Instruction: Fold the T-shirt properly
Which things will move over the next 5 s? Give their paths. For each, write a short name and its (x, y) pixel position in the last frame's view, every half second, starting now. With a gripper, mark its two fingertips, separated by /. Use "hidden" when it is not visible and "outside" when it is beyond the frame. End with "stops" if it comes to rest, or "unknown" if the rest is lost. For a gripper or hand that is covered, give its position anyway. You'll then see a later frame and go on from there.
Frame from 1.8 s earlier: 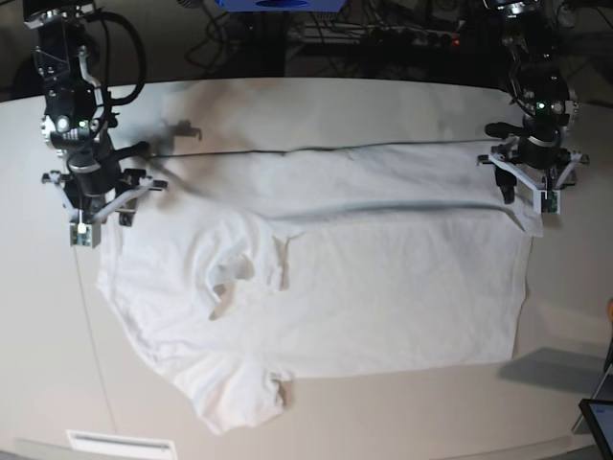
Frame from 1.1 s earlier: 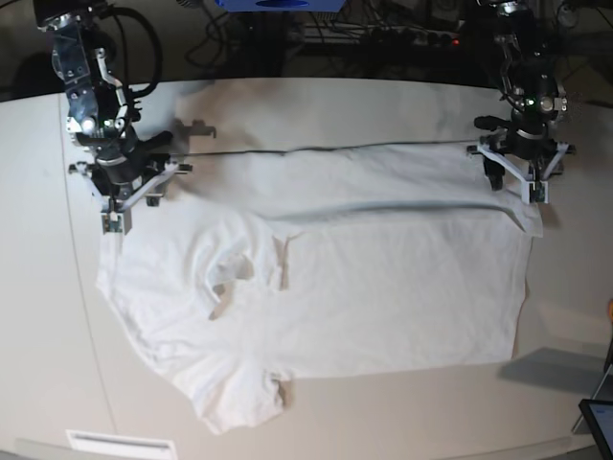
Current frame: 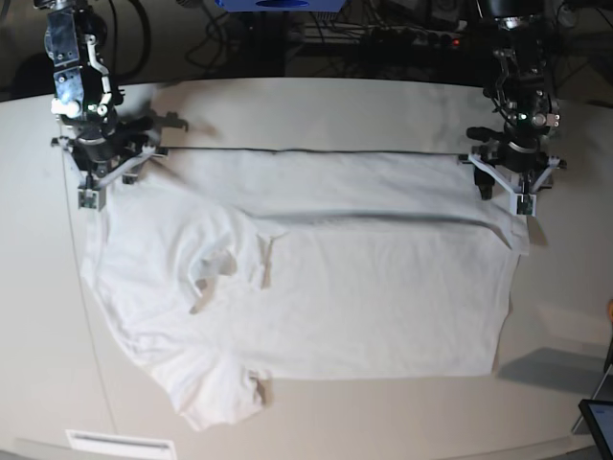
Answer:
white T-shirt: (298, 269) (298, 268) (301, 260) (294, 249) (291, 247) stops
robot's left gripper: (510, 192)/(480, 190) (510, 211)/(479, 210) (508, 187)/(478, 185) (507, 175)/(476, 171) (506, 173)/(475, 169) (518, 164)/(488, 161) (538, 196)/(505, 196) (566, 231)/(536, 236) (583, 255)/(555, 258) (573, 264)/(546, 267) (573, 261)/(546, 264)
robot's right gripper: (137, 175)/(118, 172) (136, 176)/(117, 173) (135, 169)/(115, 166) (128, 154)/(108, 151) (125, 146)/(105, 143) (125, 144)/(105, 141) (124, 177)/(104, 173) (80, 300)/(60, 297) (79, 345)/(63, 339) (108, 323)/(84, 312) (125, 327)/(98, 315)

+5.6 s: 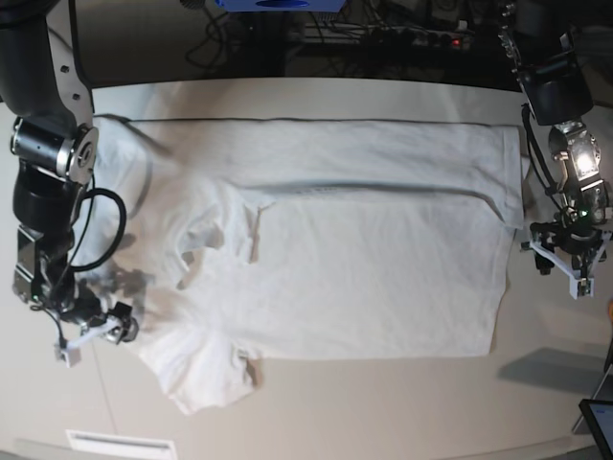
white T-shirt: (291, 244) (291, 244) (291, 244) (291, 244) (291, 244) (287, 243) (292, 241) (294, 235) (291, 228) (296, 213) (299, 201)
robot's left gripper: (568, 261)/(541, 264) (568, 267)/(541, 271) (537, 302)/(499, 308) (516, 305)/(480, 317) (498, 307)/(462, 319) (470, 316)/(458, 319) (480, 313)/(478, 313) (492, 308)/(489, 308) (508, 299)/(505, 298) (506, 275)/(504, 274) (506, 236)/(504, 235)
robot's right gripper: (136, 336)/(108, 324) (130, 320)/(127, 319) (129, 319)/(127, 318) (129, 319)/(127, 318) (128, 317)/(126, 316) (122, 315)/(120, 314) (124, 327)/(122, 327) (120, 327)/(118, 327) (101, 320)/(99, 320) (93, 289)/(91, 289) (109, 264)/(107, 264)

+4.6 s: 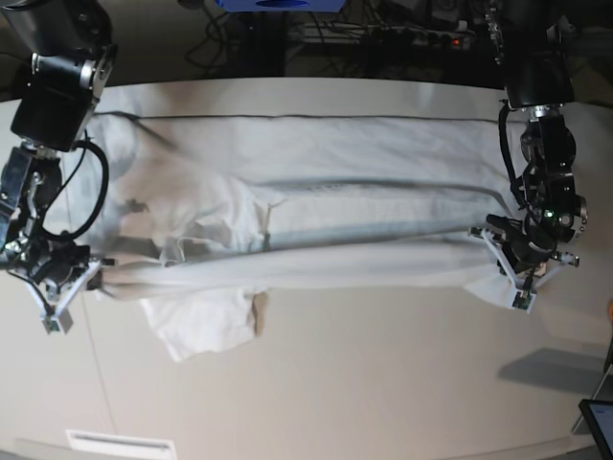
white T-shirt: (297, 210) (300, 198) (303, 190) (303, 188) (311, 183) stops
robot's left gripper: (507, 267)/(504, 266) (510, 237)/(508, 236) (504, 207)/(502, 206) (506, 207)/(503, 206) (540, 219)/(514, 206) (579, 230)/(552, 221) (583, 231)/(556, 224) (585, 231)/(558, 224) (584, 229)/(556, 222) stops
robot's right gripper: (98, 282)/(96, 282) (110, 255)/(108, 254) (112, 241)/(110, 241) (113, 236)/(110, 236) (115, 252)/(78, 249) (86, 265)/(45, 252) (186, 321)/(143, 324) (196, 330)/(156, 330) (209, 326)/(170, 326) (210, 316)/(193, 317) (217, 293)/(215, 294)

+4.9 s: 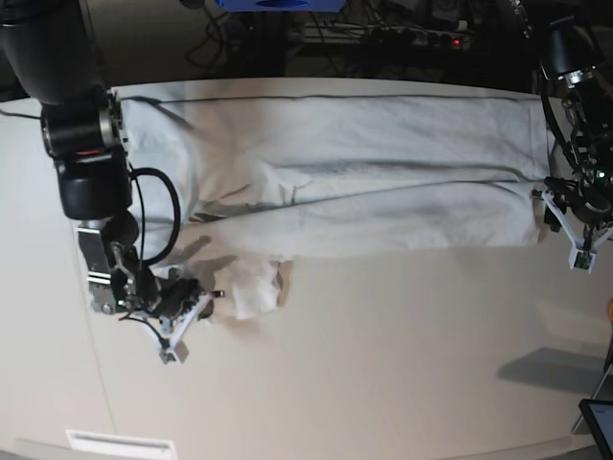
white T-shirt: (313, 181) (316, 178) (320, 175) stops
robot's left gripper: (581, 226)/(553, 219) (580, 227)/(553, 220) (582, 236)/(554, 230) (581, 237)/(554, 230) (579, 241)/(551, 235) (578, 241)/(551, 235) (577, 247)/(549, 241) (536, 262)/(507, 250) (536, 250)/(510, 246) (550, 242)/(526, 243) (531, 248)/(507, 249)
robot's right gripper: (210, 306)/(208, 306) (201, 282)/(199, 283) (203, 210)/(201, 211) (214, 156)/(212, 156) (189, 136)/(187, 137) (182, 135)/(180, 136) (188, 151)/(156, 156) (194, 193)/(161, 202) (239, 201)/(205, 213) (239, 195)/(206, 207) (253, 183)/(220, 197)

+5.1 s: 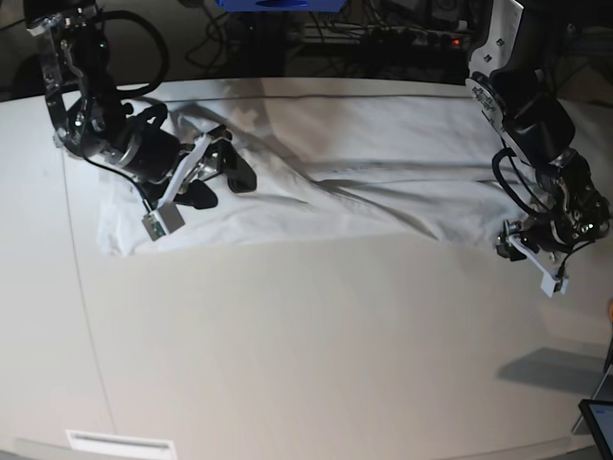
white T-shirt: (320, 171) (319, 169) (329, 168) (332, 167) (334, 164) (334, 164) (334, 164) (334, 164) (334, 164) (333, 166) (324, 193)
robot's left gripper: (522, 245)/(499, 247) (509, 247)/(507, 247) (532, 231)/(529, 230) (552, 198)/(549, 196) (551, 169)/(549, 167) (545, 162)/(543, 159) (548, 175)/(534, 155) (543, 169)/(526, 155) (537, 135)/(537, 135) (533, 144)/(533, 144) (502, 189)/(502, 189)
robot's right gripper: (256, 181)/(222, 196) (257, 180)/(224, 195) (257, 191)/(223, 206) (251, 194)/(218, 207) (260, 203)/(227, 215) (258, 206)/(226, 217) (250, 211)/(216, 217) (241, 197)/(208, 203) (200, 207)/(199, 207) (192, 194)/(191, 194) (177, 204)/(177, 204)

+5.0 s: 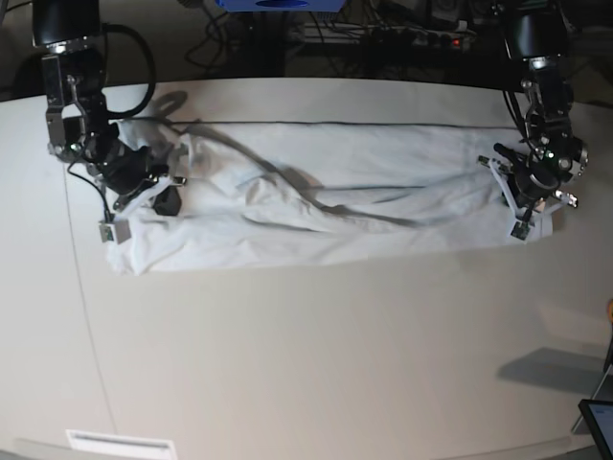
white T-shirt: (324, 193) (291, 215) stops
robot's left gripper: (502, 189)/(502, 189) (472, 222)/(472, 222) (542, 243)/(530, 240) (599, 201)/(553, 198) (574, 195)/(531, 198) (538, 203)/(500, 209) (531, 205)/(493, 209) (540, 194)/(501, 198) (555, 209)/(513, 210) (524, 212)/(490, 218) (506, 216)/(470, 218)
robot's right gripper: (177, 204)/(177, 204) (137, 220)/(137, 220) (138, 239)/(138, 239) (172, 247)/(171, 247) (174, 242)/(174, 242) (194, 229)/(193, 229) stops

